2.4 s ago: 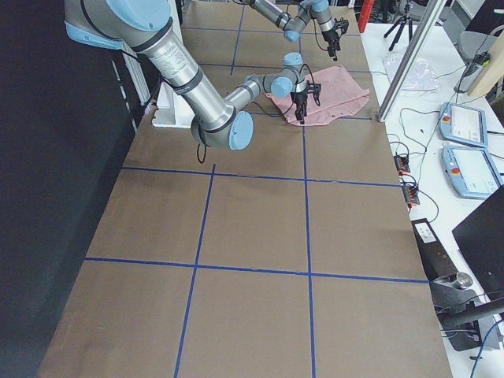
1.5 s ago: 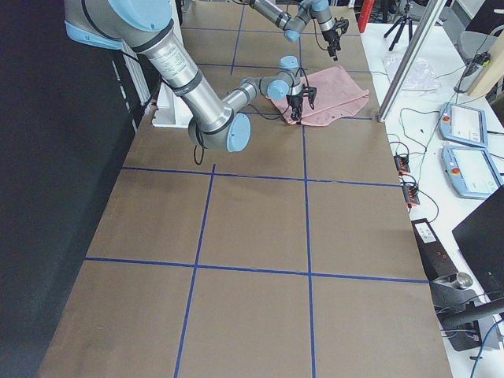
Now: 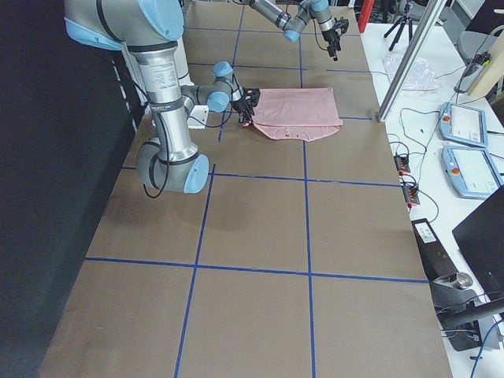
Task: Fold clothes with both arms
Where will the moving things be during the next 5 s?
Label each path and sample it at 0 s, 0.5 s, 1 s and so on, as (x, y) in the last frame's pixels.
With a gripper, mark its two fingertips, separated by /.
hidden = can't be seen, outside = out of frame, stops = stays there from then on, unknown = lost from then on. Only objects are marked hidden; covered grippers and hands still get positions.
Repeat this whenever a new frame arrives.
robot's left gripper: (340, 53)/(336, 63) (339, 54)/(336, 63) (314, 64)/(311, 70) (273, 74)/(271, 78) (246, 81)/(246, 86) (242, 88)/(242, 91) stops
robot's right gripper: (251, 125)/(250, 125) (244, 120)/(243, 126) (246, 112)/(243, 126) (249, 111)/(245, 125) (249, 110)/(246, 125) (249, 110)/(246, 124) (249, 110)/(246, 124) (249, 110)/(246, 124) (249, 112)/(245, 125) (245, 119)/(242, 128) (244, 122)/(241, 130)

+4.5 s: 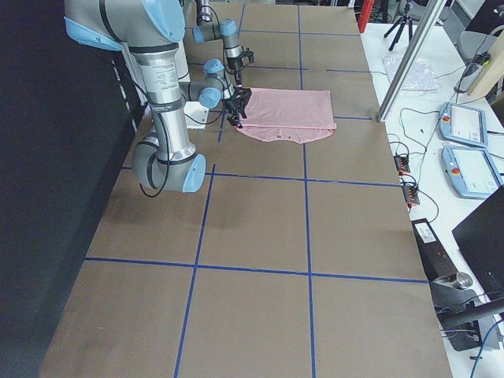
robot's right gripper: (246, 119)/(242, 128) (244, 122)/(241, 130) (242, 123)/(239, 130) (241, 124)/(240, 127) (240, 124)/(240, 124) (240, 123)/(238, 128) (239, 123)/(236, 130) (239, 124)/(236, 131) (240, 125)/(237, 131) (239, 127)/(238, 128) (239, 122)/(239, 122)

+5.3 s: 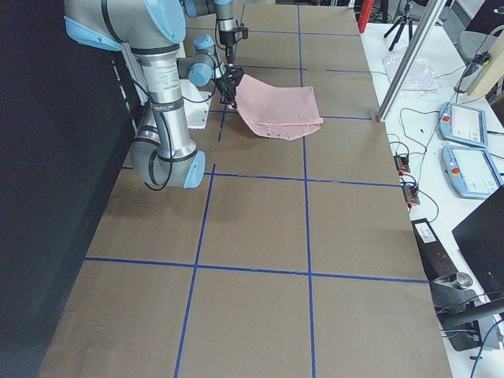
robot's left gripper: (233, 74)/(233, 74) (228, 58)/(228, 58) (255, 63)/(255, 63) (274, 71)/(274, 71) (293, 68)/(292, 73) (305, 49)/(301, 58) (321, 11)/(314, 21) outside outside outside outside
robot's right gripper: (236, 109)/(236, 109) (230, 96)/(230, 96) (260, 98)/(260, 99) (289, 107)/(289, 108) (311, 108)/(309, 115) (323, 103)/(323, 115) (339, 132)/(346, 147) (335, 203)/(346, 225) (286, 253)/(292, 280) (276, 248)/(278, 276) (274, 240)/(276, 267)

